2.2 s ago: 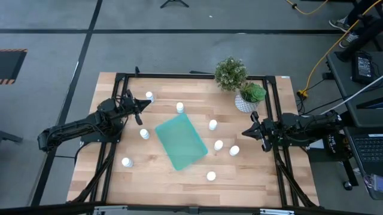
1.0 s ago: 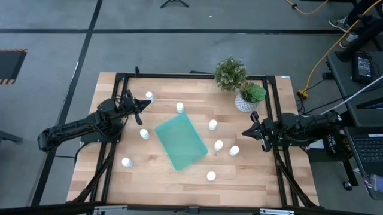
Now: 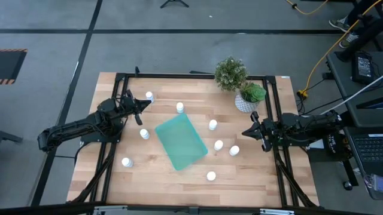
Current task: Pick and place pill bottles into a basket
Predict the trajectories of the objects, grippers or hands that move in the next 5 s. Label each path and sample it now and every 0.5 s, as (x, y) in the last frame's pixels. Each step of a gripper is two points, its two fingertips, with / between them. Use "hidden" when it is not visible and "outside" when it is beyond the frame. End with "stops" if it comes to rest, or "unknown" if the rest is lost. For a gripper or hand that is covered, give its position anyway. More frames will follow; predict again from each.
robot's left gripper: (151, 101)/(151, 102) (151, 102)/(151, 102) (153, 108)/(153, 108) (153, 111)/(153, 111) (155, 113)/(155, 113) (163, 123)/(163, 123) (169, 132)/(169, 132) (169, 131)/(169, 131) (169, 130)/(169, 130) (169, 127)/(169, 128) (169, 126)/(169, 126)
robot's right gripper: (242, 135)/(242, 134) (242, 134)/(242, 134) (241, 129)/(241, 128) (238, 128)/(238, 128) (237, 133)/(237, 133) (241, 135)/(241, 135) (248, 140)/(248, 140) (248, 143)/(248, 142) (244, 148)/(245, 141) (241, 152)/(243, 142) (237, 155)/(239, 145)

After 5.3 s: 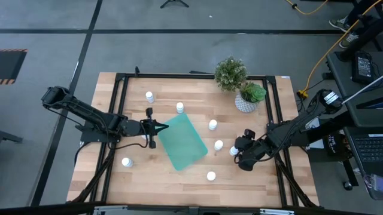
white pill bottle: (234, 150) (231, 160) (230, 169) (229, 169) (227, 167) (224, 166) (224, 166) (227, 167) (226, 167) (224, 166) (224, 165)
robot's right gripper: (235, 156)/(237, 146) (235, 155)/(237, 145) (234, 155)/(236, 145) (234, 155)/(236, 145) (232, 152)/(235, 143) (225, 156)/(228, 147) (221, 161)/(223, 152) (222, 171)/(225, 163) (229, 183)/(236, 176) (230, 179)/(237, 174) (225, 173)/(232, 168)

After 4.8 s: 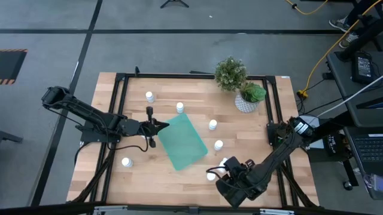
robot's right gripper: (227, 175)/(234, 171) (222, 169)/(229, 165) (221, 167)/(230, 166) (225, 168)/(234, 169) (219, 167)/(227, 168) (221, 166)/(229, 168) (224, 166)/(232, 168) (224, 166)/(232, 168) (226, 165)/(234, 165) stops

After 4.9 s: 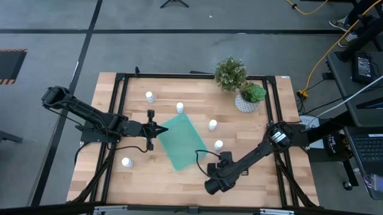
white pill bottle: hidden hidden (235, 161) (231, 164) (219, 157) (199, 152) (197, 143) (205, 133) (209, 129) (206, 131) (204, 133)
robot's left gripper: (168, 129)/(168, 129) (168, 131)/(168, 131) (168, 131)/(168, 131) (170, 130)/(170, 130) (171, 129)/(171, 130) (171, 130)/(171, 130) (171, 130)/(171, 130) (172, 127)/(172, 132) (176, 123)/(176, 133) (195, 123)/(196, 133) (202, 126)/(202, 136)
robot's right gripper: (226, 166)/(233, 166) (232, 159)/(239, 158) (233, 164)/(238, 159) (228, 166)/(232, 160) (219, 161)/(221, 154) (200, 156)/(200, 149) (197, 148)/(196, 141) (204, 137)/(203, 130) (208, 134)/(206, 128) (205, 138)/(203, 132) (202, 141)/(200, 134)

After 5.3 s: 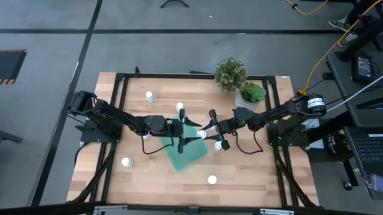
white pill bottle: (202, 134) (202, 134) (202, 133) (202, 133) (201, 132) (201, 132) (195, 128) (186, 127) (183, 127) (183, 125) (183, 123)
robot's left gripper: (202, 127)/(201, 138) (201, 127)/(201, 138) (201, 126)/(201, 137) (202, 127)/(201, 138) (202, 127)/(201, 136) (202, 128)/(201, 135) (196, 124)/(196, 131) (187, 123)/(187, 129) (183, 123)/(184, 129) (180, 121)/(181, 126) (183, 120)/(185, 125)
robot's right gripper: (202, 138)/(199, 132) (202, 137)/(199, 131) (202, 137)/(199, 131) (201, 137)/(199, 130) (201, 136)/(199, 129) (201, 136)/(199, 129) (203, 137)/(199, 125) (215, 132)/(213, 126) (215, 133)/(215, 133) (209, 127)/(209, 127) (208, 123)/(208, 123)

